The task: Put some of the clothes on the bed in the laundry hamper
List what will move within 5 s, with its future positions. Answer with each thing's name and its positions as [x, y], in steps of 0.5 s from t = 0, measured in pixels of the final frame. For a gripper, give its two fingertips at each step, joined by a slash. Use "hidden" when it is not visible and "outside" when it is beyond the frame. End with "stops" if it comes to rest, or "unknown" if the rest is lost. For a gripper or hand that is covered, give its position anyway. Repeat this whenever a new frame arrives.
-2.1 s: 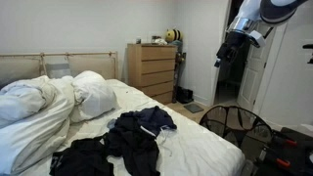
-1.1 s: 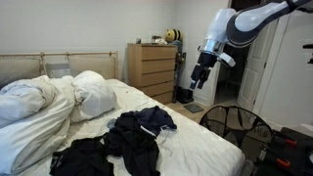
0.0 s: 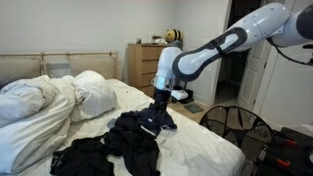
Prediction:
black garment: [133, 143] [133, 143] [133, 143] [133, 143] [133, 142] [134, 138] [135, 128] [136, 119] [146, 110] [164, 101] [182, 92]
gripper: [159, 121]/[151, 126] [155, 134]/[148, 141] [153, 142]/[147, 153] [150, 147]/[145, 160] [147, 147]/[143, 155] [144, 148]/[144, 149] [139, 137]/[138, 137] [140, 103]/[140, 103] [148, 71]/[148, 71] [168, 60]/[168, 60] [187, 55]/[187, 55]

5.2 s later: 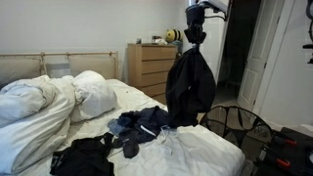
black garment: [190, 88] [218, 88] [247, 87] [258, 80] [257, 72] [252, 80] [251, 84] [246, 92] [226, 134] [232, 145] [233, 148]
gripper: [196, 53]/[196, 53] [223, 49]/[222, 49] [257, 48]/[256, 48] [274, 45]/[274, 45] [271, 41]/[270, 40] [265, 48]/[265, 48] [263, 54]/[262, 54] [259, 61]/[258, 61] [262, 63]/[255, 62] [259, 64]/[245, 62] [238, 77]/[228, 75]

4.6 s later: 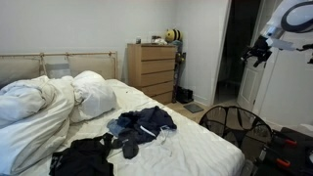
gripper: [254, 66]/[242, 64] [235, 79]/[225, 78] [227, 89]/[220, 89] [217, 99]/[212, 102] [200, 112]/[195, 116] [179, 124]/[172, 130] [160, 129]/[152, 136] [153, 130]/[144, 137] [147, 132]/[139, 140] [146, 137]/[137, 146] [144, 144]/[135, 154]

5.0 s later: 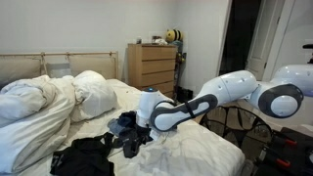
gripper: [144, 144]/[135, 154] [143, 145]/[135, 155] [142, 143]/[135, 154] [141, 144]/[134, 156] [140, 150]/[136, 156] [138, 152]/[138, 153] [133, 149]/[133, 149] [123, 137]/[123, 137] [125, 128]/[122, 131] [127, 123]/[120, 131] [129, 122]/[121, 132]

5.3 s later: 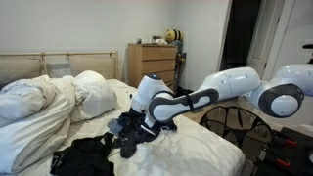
gripper: [131, 126]/[124, 135] [129, 130]/[122, 140] [131, 139]/[125, 150] [135, 144]/[129, 155] [136, 148]/[131, 157] [134, 151]/[133, 154] [133, 151]/[133, 151] [121, 137]/[121, 137] [112, 117]/[112, 117] [124, 107]/[124, 107] [134, 120]/[129, 123]

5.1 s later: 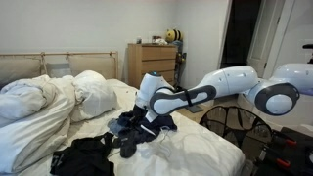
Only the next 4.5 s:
dark gray sock: [128, 146] [128, 146] [128, 146] [128, 146] [128, 146] [128, 146] [128, 146] [128, 146] [125, 143] [118, 131]
gripper: [136, 125]/[130, 130] [139, 137]/[131, 144] [137, 148]/[130, 156] [136, 150]/[130, 159] [138, 148]/[131, 156] [138, 147]/[132, 156] [135, 146]/[130, 155] [134, 149]/[132, 152] [132, 149]/[132, 149] [121, 130]/[121, 130]

